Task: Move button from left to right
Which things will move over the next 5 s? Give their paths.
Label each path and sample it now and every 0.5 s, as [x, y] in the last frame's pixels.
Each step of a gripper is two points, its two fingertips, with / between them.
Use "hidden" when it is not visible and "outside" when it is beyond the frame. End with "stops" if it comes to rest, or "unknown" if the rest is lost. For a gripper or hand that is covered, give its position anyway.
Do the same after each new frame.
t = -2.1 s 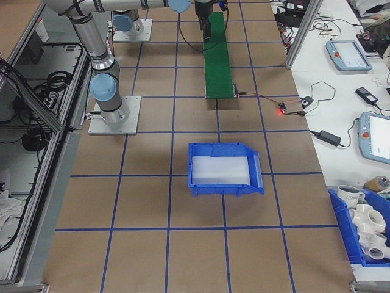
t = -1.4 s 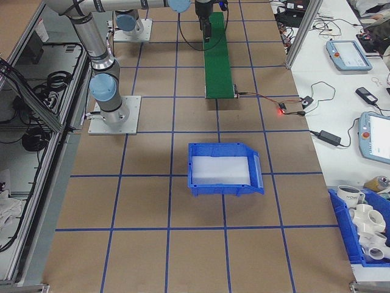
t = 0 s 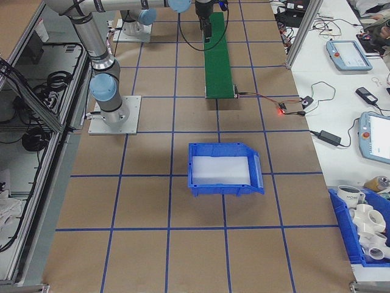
robot's left gripper: outside outside outside outside outside outside outside outside [221, 8]/[220, 8] [218, 14]/[217, 14] [223, 13]/[211, 13]

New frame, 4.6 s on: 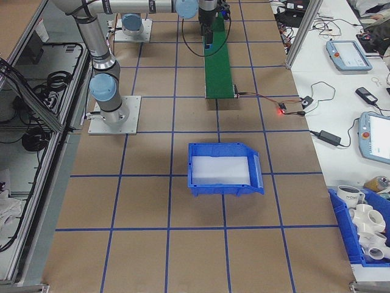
green push button with white body: hidden hidden hidden hidden hidden [218, 41] [219, 49] [220, 57] [221, 66] [221, 75] [218, 77]
robot's left gripper: [218, 15]/[217, 15] [223, 13]/[211, 13] [224, 13]/[211, 14] [224, 13]/[211, 13] [225, 11]/[212, 13] [224, 10]/[212, 15] [221, 12]/[212, 20] outside/[217, 4] outside outside outside
robot's right gripper: [204, 36]/[208, 48] [205, 37]/[209, 49] [207, 38]/[210, 50] [210, 38]/[213, 50] [212, 44]/[216, 55] [222, 45]/[227, 57] [227, 47]/[229, 61] [229, 49]/[229, 63] [228, 55]/[227, 68] [225, 68]/[225, 75] [220, 78]/[220, 79]

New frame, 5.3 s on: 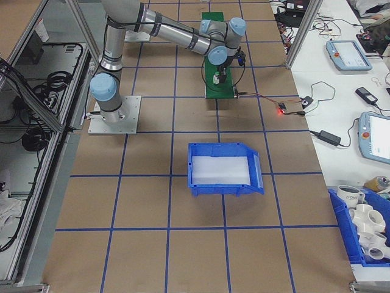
green push button with white body: [216, 79] [218, 80] [219, 82] [215, 96] [205, 121] [201, 141] [212, 148] [222, 155] [222, 158] [221, 160] [220, 161]
robot's right gripper: [219, 79]/[219, 80] [221, 76]/[221, 79] [225, 79]/[225, 83] [218, 97]/[219, 101] [204, 129]/[205, 135] [201, 138]/[201, 144] [210, 151]/[211, 157] [225, 154]/[227, 161] [224, 156]/[225, 162] [223, 157]/[225, 164] [221, 157]/[223, 167]

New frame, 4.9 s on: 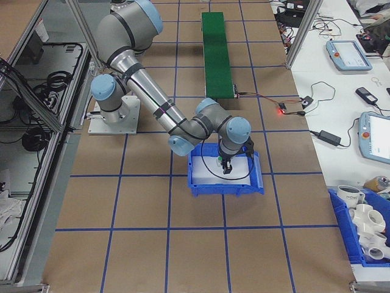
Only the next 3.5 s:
robot's right gripper: [222, 157]/[224, 166] [220, 154]/[224, 171] [221, 153]/[225, 171] [215, 131]/[218, 149] [222, 78]/[224, 94] [217, 39]/[218, 52] [213, 33]/[214, 46] [214, 32]/[215, 45]

